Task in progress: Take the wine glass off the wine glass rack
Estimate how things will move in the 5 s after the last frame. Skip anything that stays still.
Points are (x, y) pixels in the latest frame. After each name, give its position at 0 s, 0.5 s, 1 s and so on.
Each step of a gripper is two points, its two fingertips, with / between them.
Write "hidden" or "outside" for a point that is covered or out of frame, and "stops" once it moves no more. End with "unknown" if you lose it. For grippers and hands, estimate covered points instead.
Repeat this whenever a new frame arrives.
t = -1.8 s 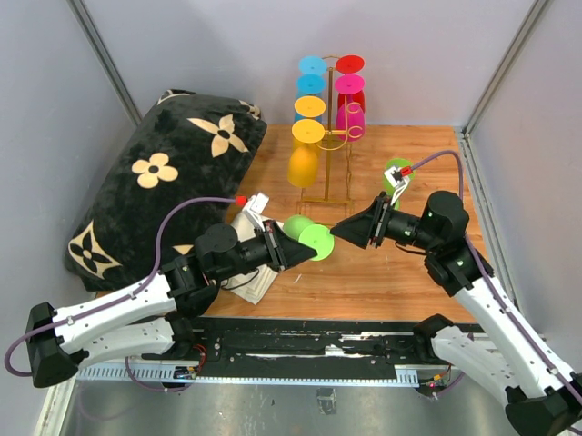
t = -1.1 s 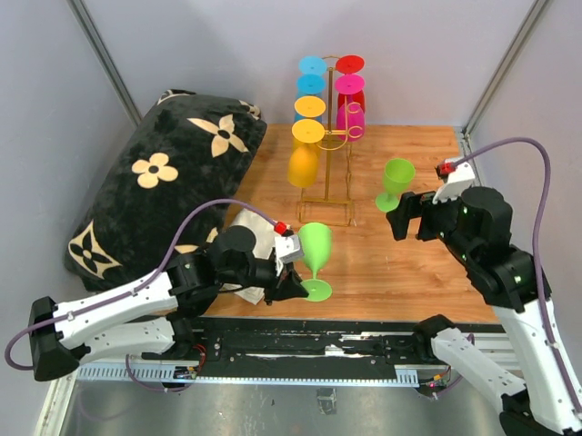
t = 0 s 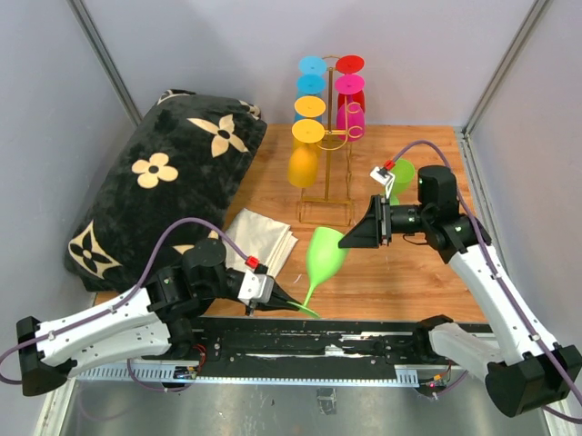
green plastic wine glass: (321, 263) (314, 264) (310, 262) (317, 266) (330, 257) (350, 239) (421, 225) (440, 223) (439, 192) (436, 190) (432, 190)
robot's left gripper: (300, 308)/(300, 308) (294, 308)/(293, 309) (291, 307)/(290, 308) (291, 309)/(291, 309) (296, 305)/(294, 312) (291, 260)/(300, 297) (267, 239)/(292, 254) (265, 240)/(291, 244) (262, 241)/(286, 239) stops
robot's right gripper: (339, 244)/(342, 242) (326, 243)/(330, 240) (318, 237)/(324, 240) (327, 249)/(326, 248) (329, 250)/(328, 250) (348, 234)/(349, 233) (407, 223)/(408, 222) (431, 213)/(432, 214) (433, 183)/(434, 183) (427, 182)/(428, 183) (422, 179)/(424, 180)

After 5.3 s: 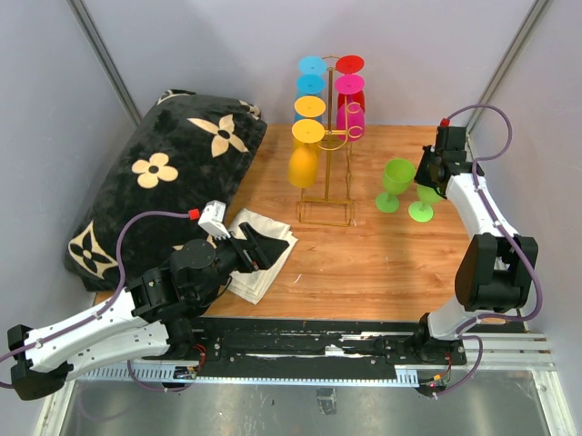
robot's left gripper: (264, 243)/(287, 241) (265, 244)/(287, 242) (269, 247)/(292, 245) (272, 249)/(295, 248) (272, 247)/(295, 246) (273, 247)/(295, 246) (273, 245)/(295, 244) (277, 246)/(300, 245) stops
robot's right gripper: (419, 179)/(421, 179) (417, 177)/(420, 178) (421, 168)/(428, 171) (403, 136)/(417, 145) (378, 91)/(385, 103) (364, 83)/(368, 93) (362, 86)/(364, 92) (362, 85)/(363, 89) (364, 82)/(365, 85) (361, 78)/(363, 83) (358, 83)/(359, 85)

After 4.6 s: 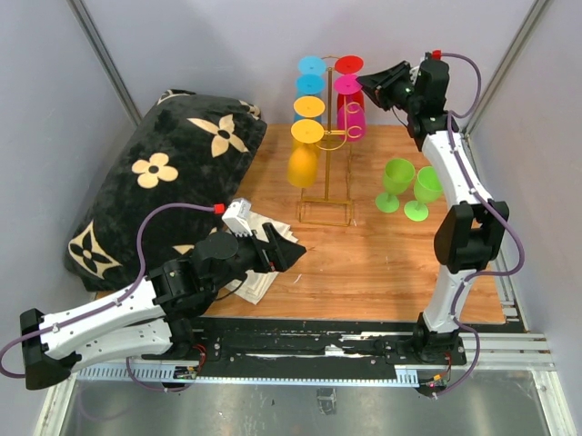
pink plastic wine glass: (350, 112) (349, 110) (354, 109) (358, 108) (362, 103) (376, 93) (437, 101) (412, 163) (356, 241) (328, 240) (317, 239)
robot's left gripper: (280, 247)/(304, 247) (278, 246)/(302, 245) (275, 246)/(299, 245) (272, 244)/(297, 242) (272, 244)/(297, 243) (272, 244)/(296, 243) (273, 245)/(297, 243) (274, 249)/(297, 246) (283, 251)/(301, 248) (299, 249)/(311, 250) (311, 253)/(314, 253)
robot's right gripper: (359, 79)/(360, 83) (358, 83)/(359, 84) (362, 82)/(362, 83) (365, 82)/(365, 83) (370, 75)/(370, 76) (380, 66)/(381, 67) (433, 69)/(434, 69) (399, 180)/(400, 181) (348, 229)/(349, 229) (328, 226)/(329, 226) (321, 235)/(321, 234)

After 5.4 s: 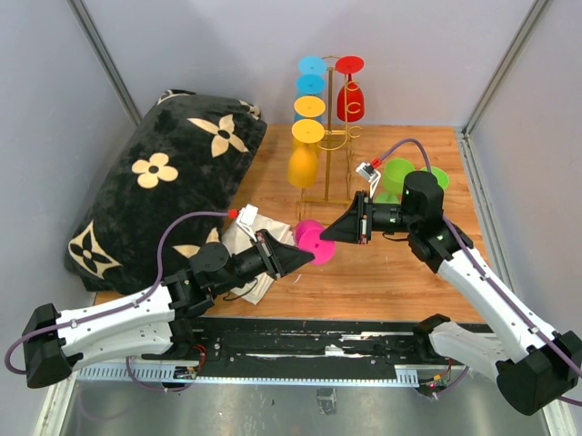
pink plastic wine glass: (312, 239) (315, 241) (316, 240) (310, 236) (316, 254) (323, 270) (332, 280) (329, 275) stops
robot's left gripper: (313, 253)/(313, 253) (313, 254)/(314, 254) (317, 256)/(319, 257) (320, 257)/(320, 257) (314, 276)/(314, 276) (325, 314)/(325, 315) (316, 321)/(316, 321) (312, 315)/(312, 316) (305, 312)/(305, 312) stops
robot's right gripper: (321, 235)/(321, 235) (319, 239)/(319, 239) (318, 239)/(318, 238) (318, 239)/(318, 238) (342, 217)/(366, 201) (355, 220)/(381, 218) (337, 234)/(349, 232) (327, 250)/(333, 246) (324, 253)/(328, 247) stops

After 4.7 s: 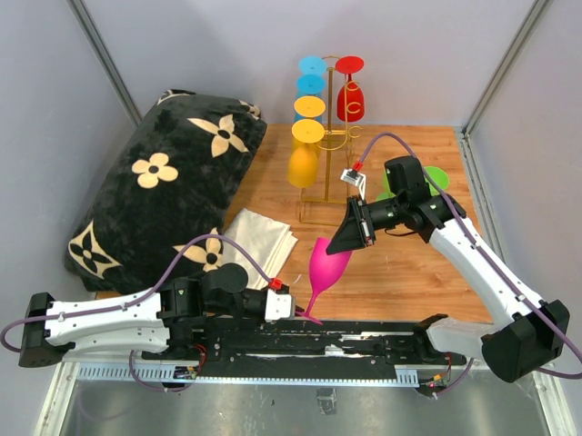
pink plastic wine glass: (326, 272) (328, 268) (334, 258) (372, 243) (432, 233) (455, 219) (469, 202) (461, 200) stops
robot's left gripper: (303, 312)/(303, 312) (304, 307)/(303, 312) (304, 287)/(307, 320) (295, 260)/(312, 292) (278, 251)/(305, 265) stops
robot's right gripper: (327, 251)/(327, 250) (329, 252)/(329, 252) (332, 248)/(332, 247) (364, 231)/(365, 230) (420, 225)/(421, 225) (446, 207)/(447, 207) (464, 185)/(465, 186) (458, 184)/(460, 185) (451, 186)/(454, 187) (451, 184)/(455, 186) (457, 168)/(477, 177)

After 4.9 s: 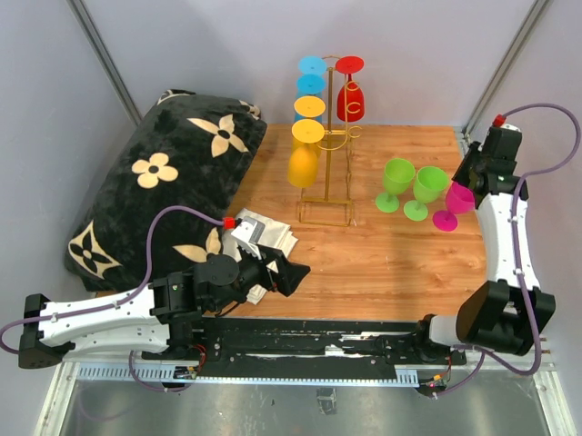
robot's right gripper: (460, 173)/(469, 177) (454, 159)/(480, 172) (426, 130)/(445, 140) (396, 85)/(405, 96) (370, 68)/(377, 80) (370, 63)/(376, 77) (366, 58)/(370, 68) (359, 63)/(362, 70) (359, 65)/(361, 70) (362, 65)/(363, 67) (363, 64)/(364, 65)

